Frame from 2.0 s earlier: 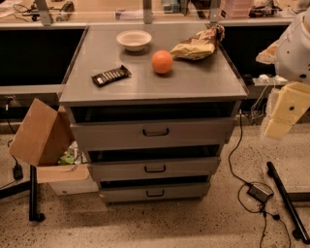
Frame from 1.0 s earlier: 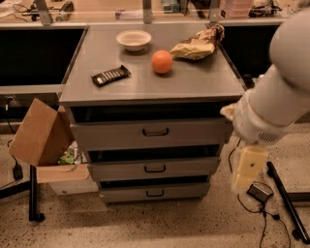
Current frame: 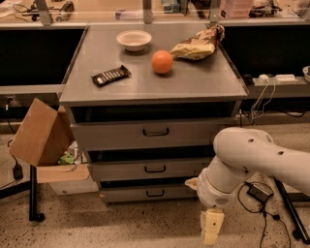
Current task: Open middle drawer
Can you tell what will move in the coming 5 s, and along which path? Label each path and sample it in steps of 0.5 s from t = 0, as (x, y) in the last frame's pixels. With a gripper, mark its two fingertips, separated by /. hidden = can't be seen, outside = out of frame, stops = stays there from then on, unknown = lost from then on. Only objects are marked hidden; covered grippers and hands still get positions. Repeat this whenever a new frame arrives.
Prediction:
robot gripper: (186, 183)/(208, 243) (186, 180)/(208, 239) (192, 171)/(210, 226) (193, 160)/(210, 207) (193, 158)/(209, 204) (191, 154)/(207, 198) (190, 152)/(205, 194) (188, 155)/(199, 190) (187, 157)/(194, 182) (187, 159)/(191, 175) (187, 160)/(190, 174)

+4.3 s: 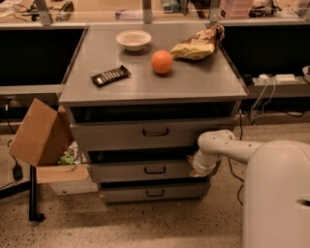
gray drawer with black handle: (154, 166) (154, 167) (154, 168) (154, 169) (154, 170) (154, 170) (154, 170) (154, 170) (154, 171) (155, 173) (155, 178)
robot gripper: (187, 159)/(191, 175) (187, 160)/(190, 174) (186, 160)/(190, 173) (186, 161)/(190, 174) (186, 162)/(191, 177) (186, 161)/(194, 183) (184, 154)/(201, 194) (185, 157)/(199, 198) (187, 163)/(196, 197) (188, 170)/(192, 194) (188, 178)/(190, 191)

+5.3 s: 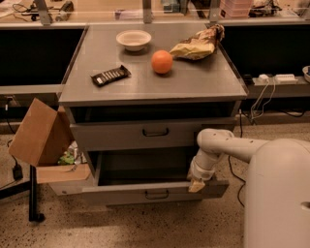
robot gripper: (187, 178)/(190, 191) (187, 179)/(190, 191) (187, 179)/(190, 193) (187, 180)/(190, 195) (187, 180)/(190, 197) (185, 170)/(198, 210) (185, 171)/(199, 212) (186, 177)/(200, 216) (184, 182)/(195, 216) (184, 185)/(191, 206) (186, 191)/(190, 205)

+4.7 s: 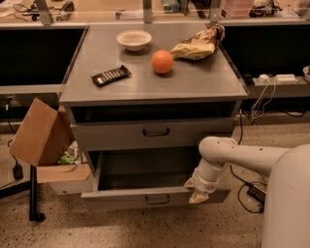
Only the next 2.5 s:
gray drawer with black handle: (155, 180) (156, 184) (156, 188) stops
robot gripper: (185, 186)/(190, 202) (186, 194)/(190, 206) (187, 201)/(191, 210) (187, 202)/(191, 212) (187, 203)/(191, 214) (187, 204)/(192, 217)

